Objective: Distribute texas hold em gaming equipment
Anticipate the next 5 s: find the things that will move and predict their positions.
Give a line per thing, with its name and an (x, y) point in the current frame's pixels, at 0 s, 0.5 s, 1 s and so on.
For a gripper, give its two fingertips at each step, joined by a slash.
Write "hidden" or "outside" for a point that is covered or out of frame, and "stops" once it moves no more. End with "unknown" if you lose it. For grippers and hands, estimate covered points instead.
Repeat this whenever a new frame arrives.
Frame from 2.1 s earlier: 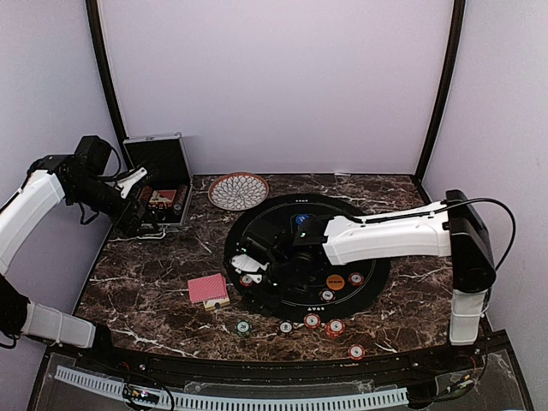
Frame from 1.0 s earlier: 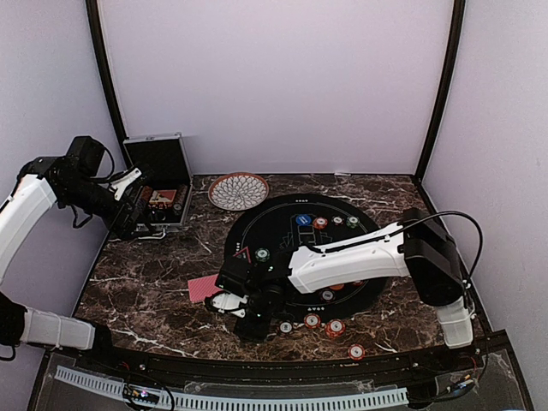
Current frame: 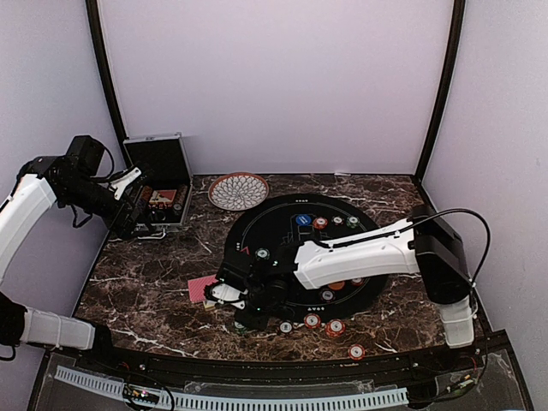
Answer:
robot's left gripper: (137, 211)/(153, 231) (137, 209)/(154, 229) (138, 210)/(154, 230) (138, 211)/(153, 231) (138, 211)/(154, 231) (138, 211)/(154, 231) (138, 209)/(154, 229) (140, 210)/(155, 230) (144, 212)/(159, 232) (151, 221)/(163, 240) (161, 241)/(171, 263)
robot's right gripper: (243, 322)/(246, 313) (238, 322)/(248, 298) (236, 335)/(245, 311) (231, 336)/(238, 317) (235, 334)/(240, 318) (237, 332)/(241, 319) (244, 323)/(249, 310) (292, 277)/(301, 267) (352, 259)/(363, 255) (367, 260)/(379, 257) (363, 266)/(383, 262)

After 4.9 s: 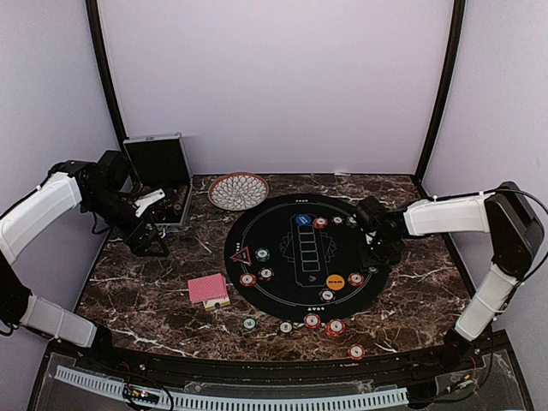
robot's left gripper: (157, 233)/(168, 254) (174, 249)/(182, 277) (189, 265)/(191, 298) (193, 273)/(196, 305) (194, 275)/(195, 307) (193, 277)/(195, 308) (195, 277)/(197, 308) (197, 276)/(199, 307) (197, 277)/(199, 308) (198, 279)/(199, 305) (198, 282)/(199, 303)
robot's right gripper: (363, 265)/(382, 261) (349, 237)/(377, 234) (326, 238)/(358, 235) (316, 238)/(349, 236) (313, 239)/(345, 237) (310, 241)/(343, 238) (309, 243)/(341, 239) (308, 243)/(341, 240) stops

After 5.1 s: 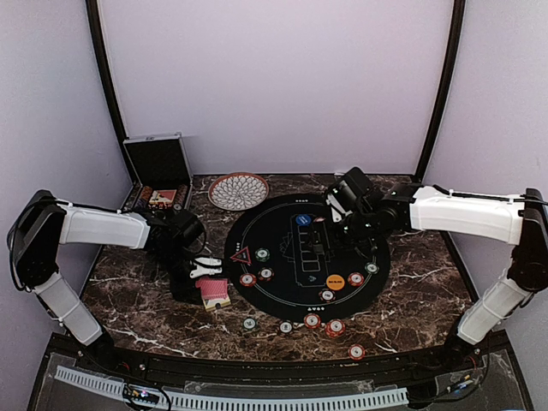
red-backed card deck: (211, 288) (211, 287) (211, 286) (213, 272) (218, 242) (230, 227) (230, 228) (231, 229) (233, 229) stops
red-backed playing card: (211, 287) (211, 286) (211, 285) (213, 271) (218, 241) (230, 226) (230, 228) (231, 228) (233, 229) stops
robot's left gripper: (198, 282)/(199, 302) (197, 280)/(199, 301) (197, 280)/(199, 301) (196, 276)/(199, 297) (204, 244)/(210, 265) (216, 229)/(222, 249) (216, 231)/(222, 251) (218, 229)/(224, 249) (219, 231)/(225, 252) (220, 232)/(226, 252) (231, 225)/(237, 253)
robot's right gripper: (306, 246)/(336, 243) (301, 249)/(331, 246) (295, 252)/(323, 250) (283, 255)/(308, 255) (260, 242)/(280, 249) (241, 224)/(254, 239) (240, 225)/(250, 241) (236, 225)/(244, 240) (232, 222)/(238, 235) (234, 230)/(235, 234) (234, 230)/(235, 234)

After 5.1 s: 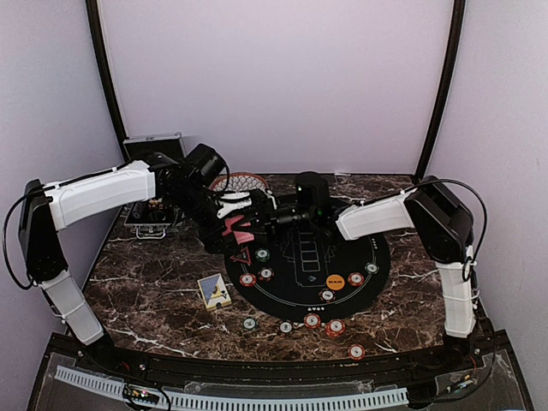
red-backed card deck: (237, 229) (238, 229) (237, 229) (237, 230) (237, 234) (237, 238) stops
red-backed playing card: (237, 229) (238, 228) (237, 228) (237, 229) (237, 233) (237, 237) stops
robot's left gripper: (232, 226)/(238, 253) (233, 229)/(238, 250) (232, 230)/(236, 250) (231, 228)/(236, 253) (236, 224)/(241, 250) (233, 228)/(236, 254) (233, 232)/(236, 259) (231, 236)/(234, 259) stops
robot's right gripper: (233, 230)/(235, 234) (234, 228)/(235, 231) (233, 229)/(236, 239) (233, 231)/(234, 234) (234, 237)/(235, 240) (236, 242)/(237, 245) (236, 241)/(237, 245) (236, 242)/(237, 245) (235, 240)/(237, 245) (231, 235)/(236, 246) (233, 243)/(240, 252)

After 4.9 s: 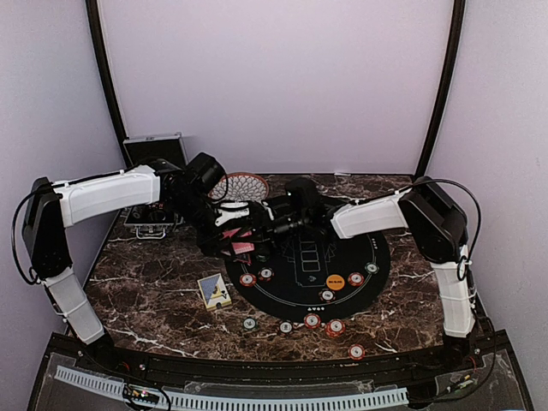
red-backed card deck: (237, 241) (236, 244) (236, 246) (235, 246) (234, 246) (232, 245) (231, 244) (227, 244) (222, 243) stops
red-backed playing card: (237, 240) (237, 242) (239, 243) (238, 243) (237, 243) (240, 242) (243, 241) (249, 233) (259, 219) (245, 224) (245, 231)
robot's left gripper: (231, 237)/(234, 258) (230, 239)/(232, 260) (228, 242)/(230, 262) (226, 244)/(229, 264) (226, 243)/(229, 263) (225, 243)/(229, 263) (224, 243)/(228, 262) (217, 242)/(221, 261) stops
robot's right gripper: (233, 241)/(239, 251) (235, 242)/(242, 251) (242, 243)/(248, 251) (245, 242)/(250, 248) (249, 244)/(251, 247) (249, 241)/(251, 243) (250, 240)/(250, 240) (277, 233)/(277, 233) (274, 216)/(274, 216) (255, 223)/(255, 223) (257, 231)/(263, 234)

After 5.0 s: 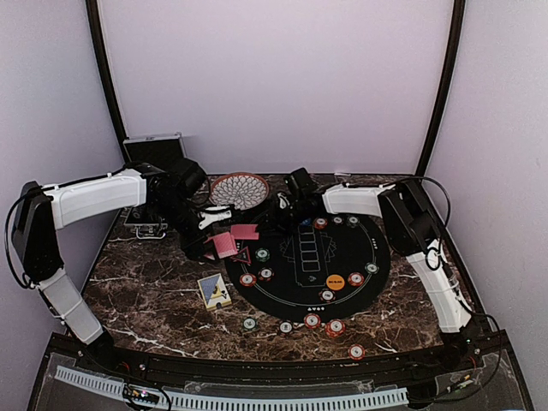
red-backed playing card: (221, 244) (221, 244) (223, 239) (225, 238) (226, 238) (227, 237) (231, 236) (234, 236) (237, 235) (255, 225) (303, 203)
robot's right gripper: (257, 231)/(263, 234) (260, 225)/(276, 234) (243, 223)/(256, 238) (231, 231)/(245, 246) (221, 234)/(234, 249) (220, 239)/(232, 253) (231, 240)/(240, 252) (237, 236)/(244, 244) (242, 236)/(243, 237) (253, 232)/(253, 232) (308, 203)/(308, 203)

